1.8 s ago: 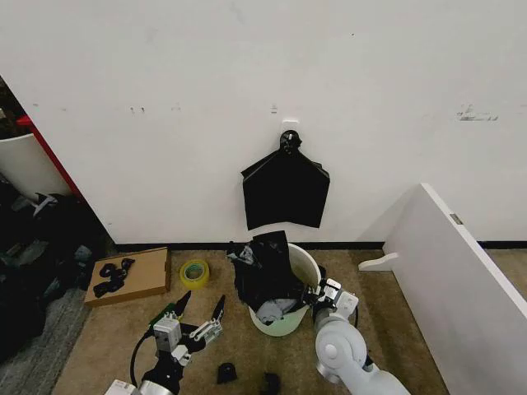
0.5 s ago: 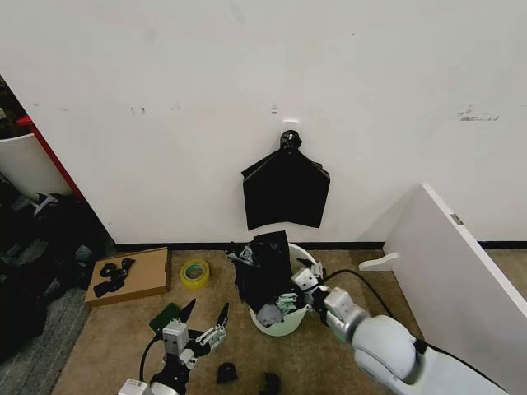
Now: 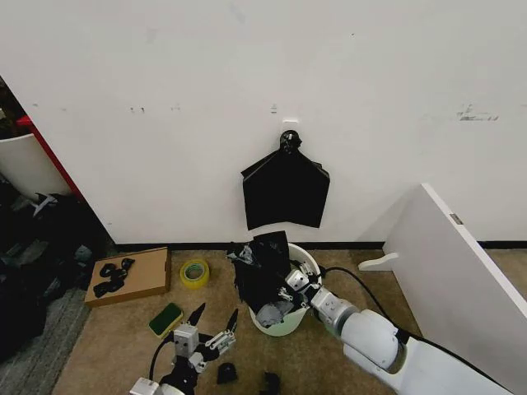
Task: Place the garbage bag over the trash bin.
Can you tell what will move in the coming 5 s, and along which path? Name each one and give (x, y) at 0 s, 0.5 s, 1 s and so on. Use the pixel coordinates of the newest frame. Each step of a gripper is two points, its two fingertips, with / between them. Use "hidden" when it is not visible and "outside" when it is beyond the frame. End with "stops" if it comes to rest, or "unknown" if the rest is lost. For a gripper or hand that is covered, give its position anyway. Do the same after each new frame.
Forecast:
black garbage bag: (264, 278) (264, 279) (266, 281) (267, 281) (269, 282) (269, 282) (268, 282) (266, 280) (259, 275) (258, 265) (263, 274)
pale green trash bin: (282, 289) (282, 289) (282, 289) (282, 289) (282, 290) (282, 290) (281, 290) (279, 289) (264, 280) (245, 267) (244, 274)
robot's left gripper: (205, 304)/(235, 309) (212, 290)/(242, 295) (228, 272)/(256, 275) (235, 267)/(262, 267) (244, 270)/(269, 269) (237, 269)/(260, 268) (237, 273)/(258, 272) (243, 277)/(250, 277) (232, 268)/(233, 268) (209, 261)/(209, 261) (209, 268)/(210, 268)
robot's right gripper: (289, 261)/(275, 278) (281, 266)/(279, 269) (281, 266)/(281, 266) (285, 264)/(284, 264) (284, 265)/(284, 265) (284, 265)/(284, 265) (284, 266)/(283, 266) (284, 265)/(284, 265) (287, 255)/(287, 255) (311, 247)/(311, 247) (315, 259)/(315, 259)

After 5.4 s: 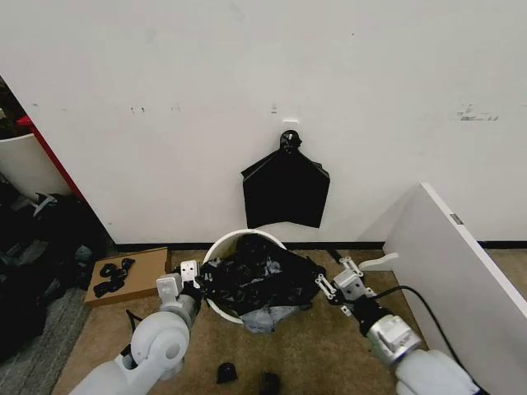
black garbage bag: (263, 281) (265, 286) (264, 286) (266, 282) (265, 281) (265, 283) (265, 286) (262, 289) stops
pale green trash bin: (246, 277) (252, 281) (257, 279) (260, 276) (260, 276) (260, 278) (259, 279) (257, 283) (260, 292) (261, 296) (262, 297)
robot's left gripper: (210, 267)/(211, 267) (215, 270)/(215, 270) (219, 269)/(219, 268) (224, 264)/(225, 264) (224, 264)/(224, 264) (224, 266)/(225, 266) (222, 267)/(222, 267) (221, 264)/(222, 264) (227, 264)/(228, 264) (227, 261)/(227, 262) (228, 258)/(229, 258)
robot's right gripper: (325, 247)/(311, 258) (297, 260)/(281, 295) (286, 256)/(281, 293) (276, 257)/(278, 291) (267, 248)/(269, 278) (246, 254)/(248, 272) (249, 262)/(249, 263) (245, 250)/(245, 250) (244, 224)/(244, 224) (260, 219)/(260, 219) (273, 227)/(273, 228)

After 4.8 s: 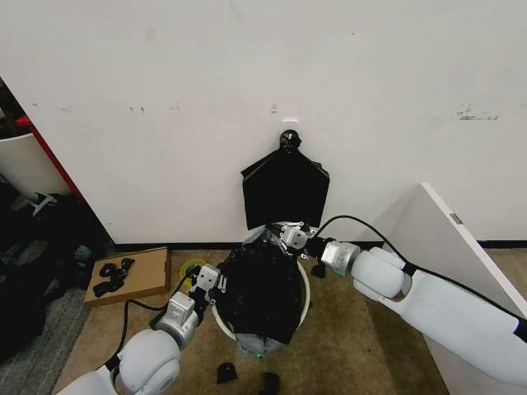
black garbage bag: (260, 291) (263, 293) (264, 292) (260, 287) (257, 284) (257, 283) (257, 281) (261, 275) (264, 269) (259, 267) (258, 262)
pale green trash bin: (261, 297) (263, 296) (263, 296) (260, 292) (258, 290) (257, 290) (256, 290) (258, 287) (260, 281) (256, 275) (256, 269)
robot's left gripper: (228, 260)/(229, 260) (232, 259)/(232, 259) (229, 260)/(230, 260) (223, 262)/(223, 262) (218, 262)/(218, 262) (218, 262)/(219, 262) (219, 260)/(219, 260) (219, 258)/(220, 258) stops
robot's right gripper: (269, 224)/(269, 224) (273, 232)/(273, 232) (279, 225)/(274, 235) (308, 212)/(287, 227) (312, 241)/(281, 259) (295, 254)/(281, 264) (294, 258)/(294, 258) (317, 251)/(317, 251) (317, 268)/(317, 268) (328, 247)/(318, 251) (325, 275)/(297, 278)

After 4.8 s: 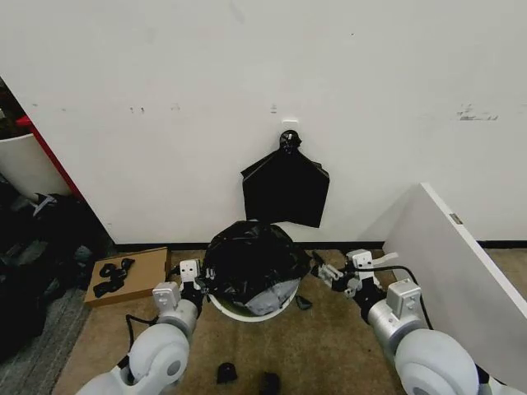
black garbage bag: (255, 266) (262, 258) (260, 256) (259, 257) (256, 253) (252, 245) (251, 244) (253, 245) (254, 247) (255, 249) (259, 253)
pale green trash bin: (253, 273) (259, 265) (258, 262) (257, 262) (255, 255) (251, 244) (250, 244) (252, 245) (253, 247) (254, 248) (258, 251)
robot's left gripper: (212, 258)/(213, 258) (220, 254)/(220, 254) (219, 252)/(220, 252) (218, 251)/(218, 251) (216, 247)/(217, 247) (214, 240)/(215, 240) (211, 237)/(212, 237) (213, 239)/(214, 239) (214, 240)/(215, 240) stops
robot's right gripper: (337, 250)/(315, 255) (317, 284)/(288, 283) (297, 284)/(280, 284) (286, 286)/(285, 286) (289, 294)/(289, 294) (292, 311)/(292, 311) (287, 307)/(275, 310) (293, 299)/(271, 302) (283, 296)/(277, 297) (278, 307)/(278, 307) (278, 319)/(278, 319)

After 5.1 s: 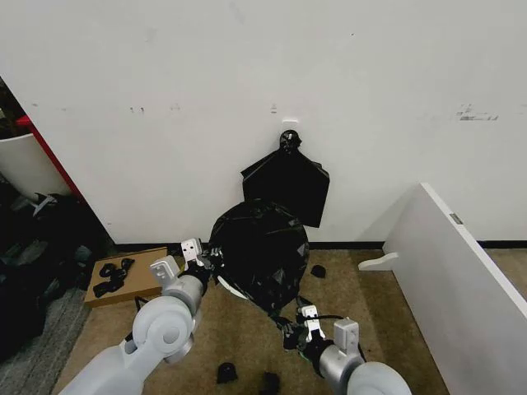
black garbage bag: (260, 254) (269, 254) (264, 244) (258, 233) (264, 244) (273, 260) (277, 263) (280, 266) (281, 270) (274, 266) (269, 263)
pale green trash bin: (259, 252) (269, 253) (264, 240) (258, 233) (264, 244) (273, 259) (277, 262) (280, 266) (281, 270) (274, 266) (269, 263)
robot's left gripper: (219, 241)/(220, 241) (230, 246)/(231, 246) (228, 237)/(228, 237) (223, 231)/(223, 231) (218, 235)/(218, 235) (235, 242)/(235, 242) (239, 243)/(239, 243) (241, 244)/(241, 244) (239, 248)/(240, 248) (231, 245)/(231, 245) (224, 248)/(225, 248)
robot's right gripper: (276, 318)/(276, 318) (276, 303)/(276, 303) (285, 301)/(282, 302) (302, 302)/(281, 311) (315, 279)/(284, 286) (296, 266)/(283, 268) (271, 268)/(271, 268) (270, 258)/(270, 258) (271, 255)/(271, 255) (268, 256)/(268, 256) (255, 247)/(255, 247)

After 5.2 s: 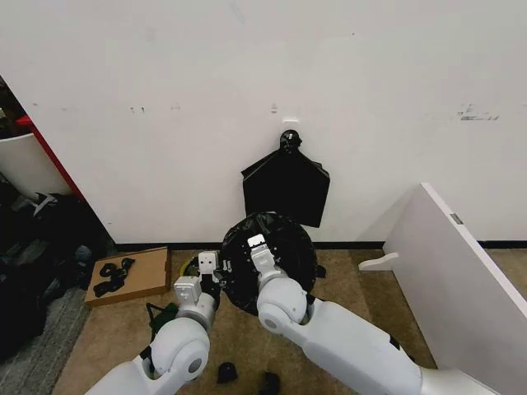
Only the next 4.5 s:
black garbage bag: (268, 264) (276, 266) (274, 266) (263, 261) (252, 284) (257, 289) stops
pale green trash bin: (268, 264) (276, 266) (274, 266) (263, 261) (252, 286) (257, 291) stops
robot's left gripper: (229, 249)/(229, 249) (234, 246)/(234, 246) (231, 246)/(231, 246) (226, 249)/(227, 249) (215, 278)/(216, 277) (225, 285)/(226, 284) (217, 282)/(228, 278) (203, 269)/(230, 264) (149, 266)/(188, 265) (136, 279)/(180, 276)
robot's right gripper: (259, 242)/(259, 242) (270, 250)/(270, 251) (269, 254)/(269, 254) (256, 248)/(256, 248) (320, 224)/(320, 224) (357, 221)/(357, 221) (358, 222)/(346, 221) (376, 222)/(342, 219) (404, 248)/(364, 244) (400, 255)/(356, 256)

